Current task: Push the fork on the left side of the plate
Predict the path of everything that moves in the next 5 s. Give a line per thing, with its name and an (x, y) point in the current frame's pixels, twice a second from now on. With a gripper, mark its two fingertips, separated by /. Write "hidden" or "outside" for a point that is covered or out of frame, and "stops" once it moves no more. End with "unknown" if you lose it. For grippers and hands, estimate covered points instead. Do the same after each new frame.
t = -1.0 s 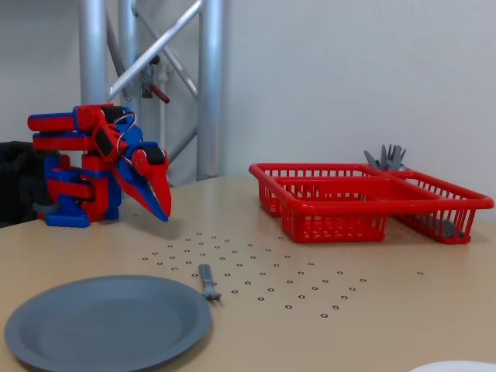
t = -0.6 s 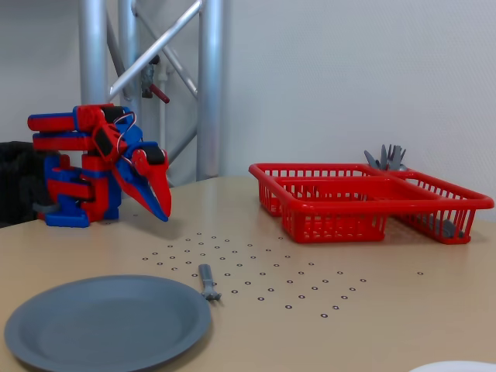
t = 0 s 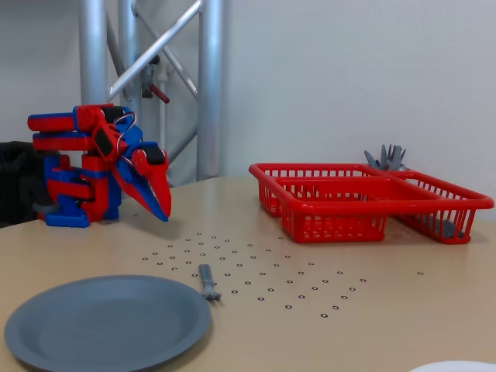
gray plastic fork: (208, 284) (208, 284) (208, 284) (208, 284) (208, 284) (208, 284) (205, 284) (199, 285) (197, 287) stops
red and blue robot gripper: (169, 217)/(166, 222) (170, 218)/(167, 223) (184, 222)/(181, 226) (224, 228)/(220, 230) (233, 256)/(230, 257) (226, 266)/(223, 266) (207, 269)/(203, 270) (189, 274)/(185, 274) (182, 276)/(178, 275) (192, 262)/(188, 262) (202, 248)/(199, 250)

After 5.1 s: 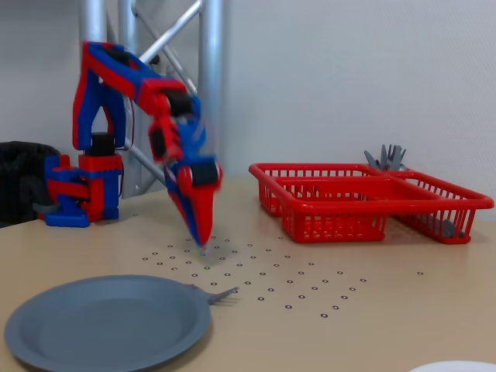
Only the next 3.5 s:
red and blue robot gripper: (204, 245)/(201, 247) (193, 218)/(191, 222) (183, 191)/(182, 197) (178, 199)/(177, 204) (175, 211)/(173, 215) (171, 216)/(169, 220) stops

